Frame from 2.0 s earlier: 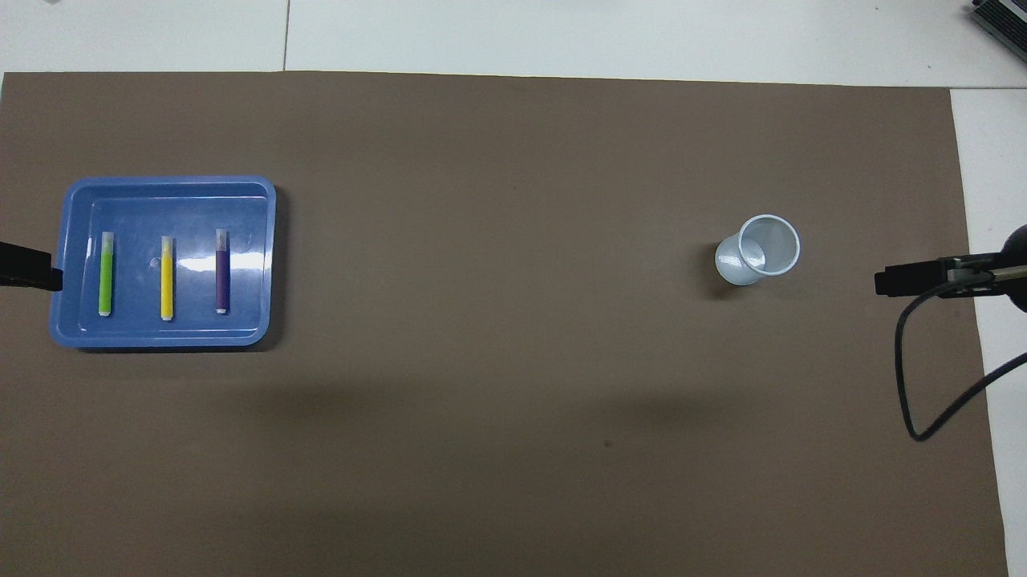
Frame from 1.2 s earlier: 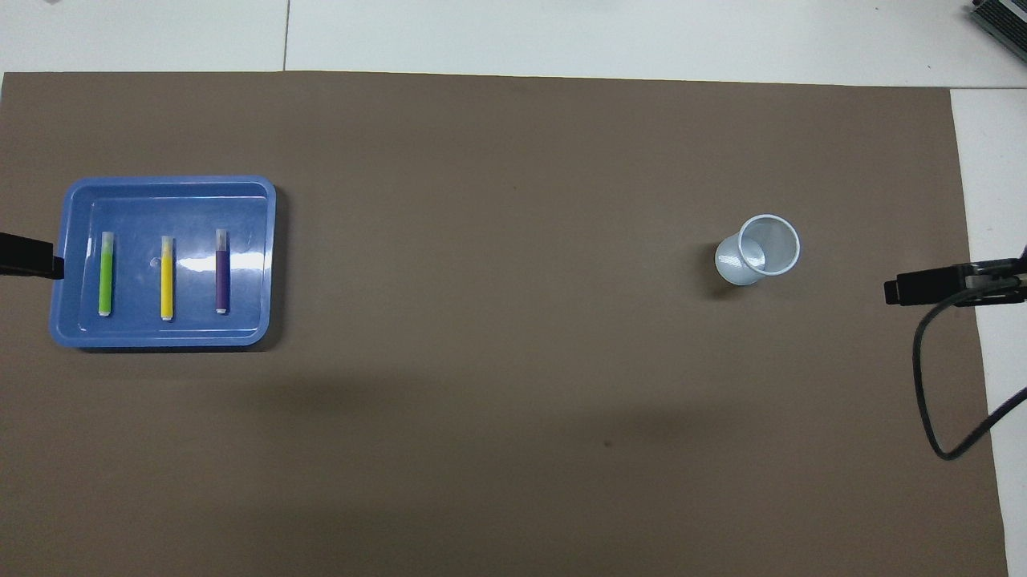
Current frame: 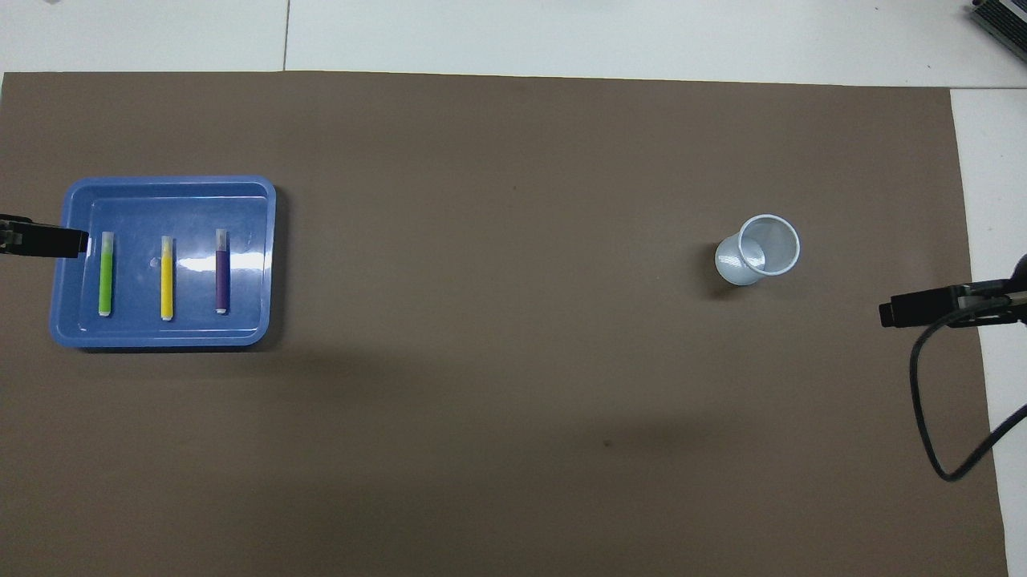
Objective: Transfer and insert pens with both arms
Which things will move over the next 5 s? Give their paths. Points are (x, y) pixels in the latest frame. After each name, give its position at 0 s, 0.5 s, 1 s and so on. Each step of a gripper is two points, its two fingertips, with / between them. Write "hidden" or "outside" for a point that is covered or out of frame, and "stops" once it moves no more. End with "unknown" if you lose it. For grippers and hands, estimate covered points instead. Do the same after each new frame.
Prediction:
robot's left gripper: (76, 239)/outside (79, 245)/outside (74, 255)/outside (63, 262)/outside (79, 290)/outside (74, 278)/outside (108, 253)/(33, 255) (148, 249)/(81, 256) (181, 254)/(118, 261) (233, 242)/(180, 251) (226, 239)/(180, 249)

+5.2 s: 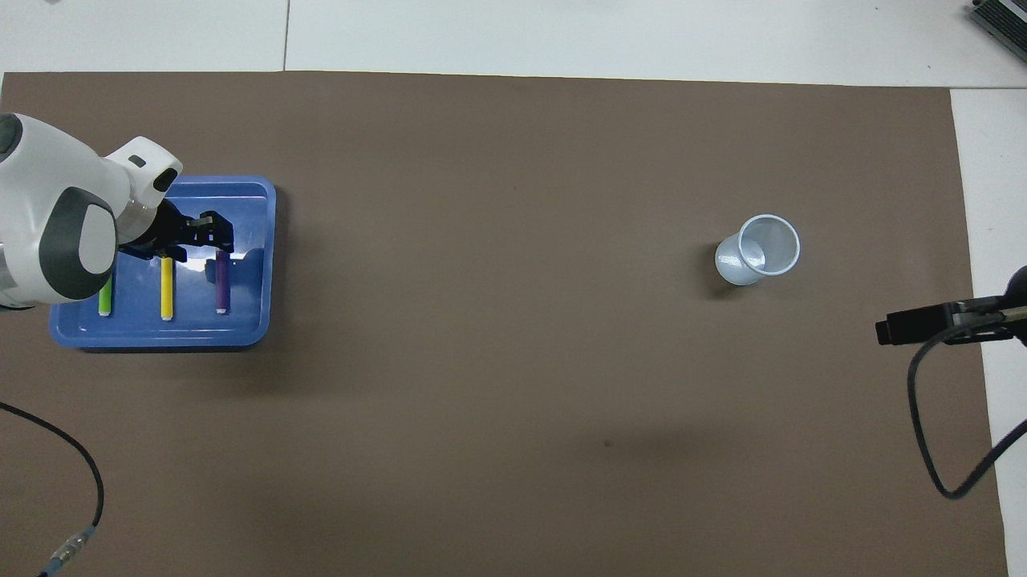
purple pen: (221, 271) (221, 271) (221, 273) (223, 282) (241, 287) (295, 276) (397, 276) (483, 263) (526, 272) stops
robot's left gripper: (228, 246)/(184, 255) (229, 254)/(194, 262) (219, 263)/(206, 266) (236, 279)/(226, 281) (228, 275)/(217, 278) (306, 267)/(299, 277) (394, 269)/(389, 280) (472, 257)/(470, 268) (519, 266)/(516, 278) stops
robot's right gripper: (969, 326)/(884, 333) (928, 328)/(845, 335) (849, 325)/(765, 326) (828, 298)/(749, 290) (722, 286)/(653, 256) (636, 284)/(583, 228) (601, 271)/(554, 212) (572, 268)/(516, 227) (574, 265)/(520, 241) (572, 266)/(523, 250) (563, 265)/(530, 254)

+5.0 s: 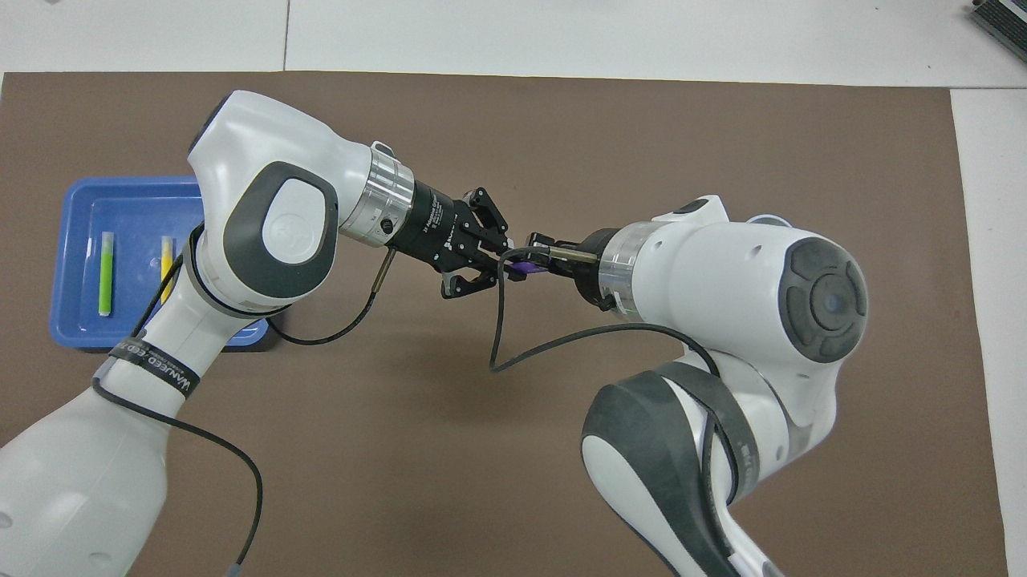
purple pen: (528, 268) (528, 266) (536, 264) (608, 264) (762, 230) (791, 234) (793, 236) (781, 233) (764, 238) (754, 246) (753, 248)
robot's left gripper: (523, 261)/(520, 273) (523, 261)/(521, 273) (521, 237)/(511, 288) (409, 209)/(387, 280) (346, 261)/(306, 336) (244, 253)/(193, 296) (185, 246)/(122, 259) (180, 240)/(117, 249) (147, 228)/(91, 239) (188, 237)/(139, 247) (188, 245)/(138, 255)
robot's right gripper: (563, 265)/(530, 254) (554, 261)/(539, 256) (558, 259)/(544, 255) (628, 253)/(613, 253) (777, 211)/(762, 218) (812, 213)/(798, 222) (813, 218)/(800, 228) (802, 209)/(789, 218) (791, 202)/(775, 214) (814, 187)/(759, 226) (818, 185)/(762, 224)

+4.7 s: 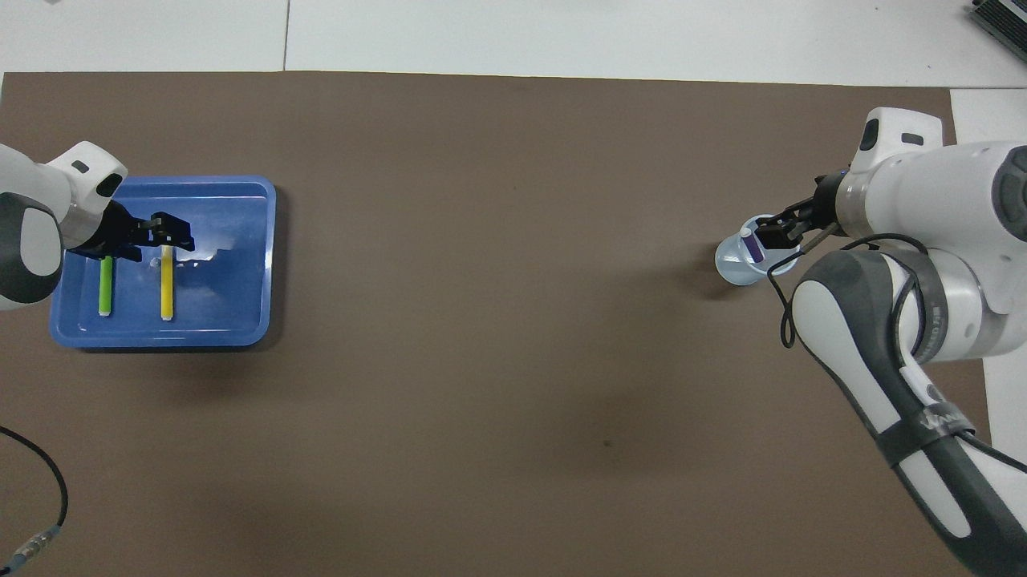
yellow pen: (167, 277) (167, 277) (168, 277) (170, 278) (173, 279) (163, 281) (189, 294) (278, 300) (366, 296) (429, 288) (478, 282)
robot's left gripper: (187, 243)/(138, 254) (192, 249)/(142, 259) (195, 255)/(155, 263) (186, 261)/(163, 265) (178, 266)/(168, 268) (165, 266)/(155, 267) (180, 281)/(170, 285) (275, 290)/(267, 298) (366, 290)/(360, 301) (427, 281)/(422, 293) (474, 272)/(471, 284)
robot's right gripper: (818, 185)/(763, 224) (820, 194)/(761, 231) (826, 235)/(763, 260) (811, 271)/(741, 284) (797, 291)/(724, 294) (742, 322)/(672, 297) (702, 336)/(641, 288) (615, 326)/(567, 263) (582, 321)/(539, 258) (549, 333)/(504, 282) (545, 318)/(502, 280)

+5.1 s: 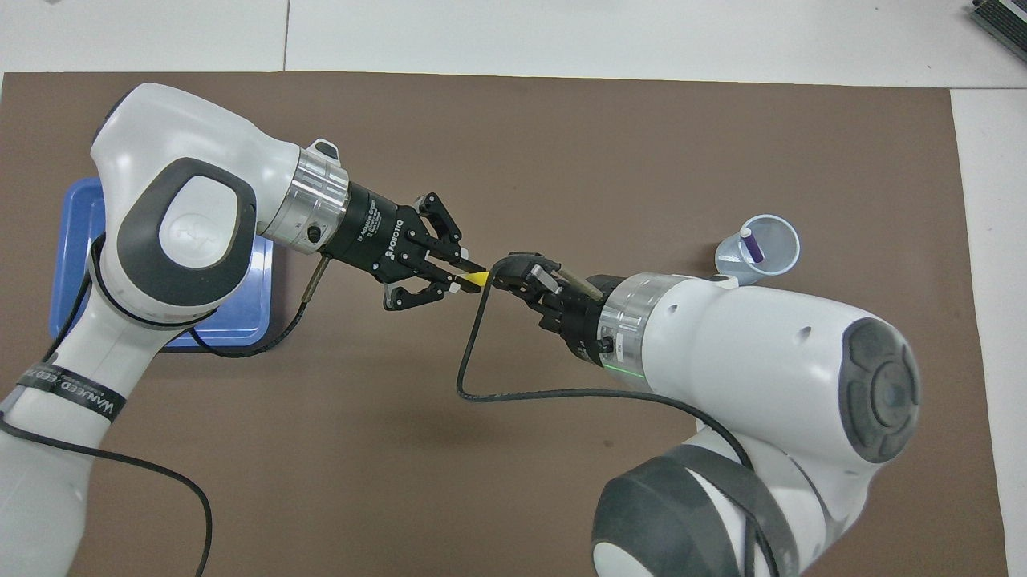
yellow pen: (486, 280) (500, 282) (504, 283) (504, 284) (504, 284) (504, 284) (504, 284) (504, 284) (521, 282) (577, 276) (662, 260)
robot's left gripper: (479, 273)/(475, 285) (484, 275)/(481, 287) (488, 277)/(484, 290) (488, 278)/(485, 291) (488, 279)/(485, 291) (488, 279)/(485, 291) (488, 278)/(485, 291) (489, 278)/(485, 290) (489, 260)/(477, 305) (460, 273)/(432, 338) (370, 321)/(331, 373)
robot's right gripper: (545, 318)/(501, 281) (556, 298)/(519, 274) (557, 295)/(523, 272) (551, 293)/(523, 274) (546, 293)/(519, 275) (529, 296)/(509, 284) (527, 289)/(510, 279) (525, 284)/(512, 276) (530, 284)/(517, 279) (583, 274)/(570, 272) (686, 251)/(673, 254)

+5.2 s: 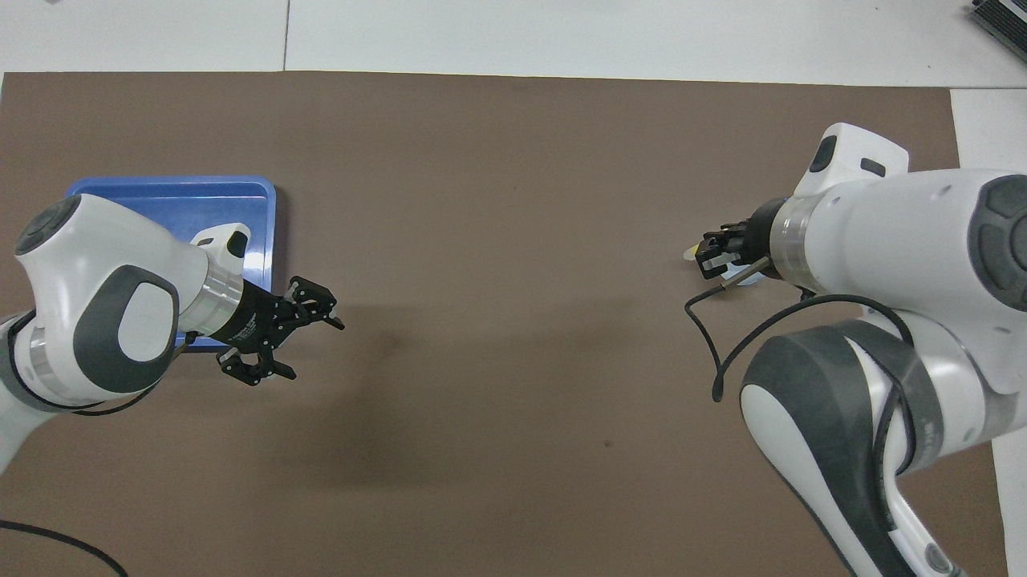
yellow pen: (709, 248) (776, 223) (783, 226) (775, 236) (765, 245) (757, 250) (754, 245) (754, 245) (754, 245) (754, 245) hidden
green pen: hidden hidden (106, 274) (106, 274) (106, 274) (106, 274) (106, 274) (110, 274) (116, 278) (129, 293) (144, 306)
robot's left gripper: (337, 324)/(293, 370) (236, 294)/(184, 319) (180, 270)/(117, 271) (144, 266)/(84, 267) (144, 261)/(92, 261) (139, 260)/(91, 260) (131, 260)/(86, 261) (122, 261)/(104, 261) (118, 262)/(107, 262) (127, 277)/(117, 278) (169, 304)/(161, 308)
robot's right gripper: (725, 234)/(711, 240) (790, 210)/(779, 222) (793, 216)/(786, 229) (776, 228)/(771, 241) (771, 239)/(767, 253) (775, 230)/(764, 267) (783, 215)/(764, 281) (810, 219)/(774, 280) (767, 245)/(710, 281) (704, 272)/(636, 281) (654, 291)/(585, 276)

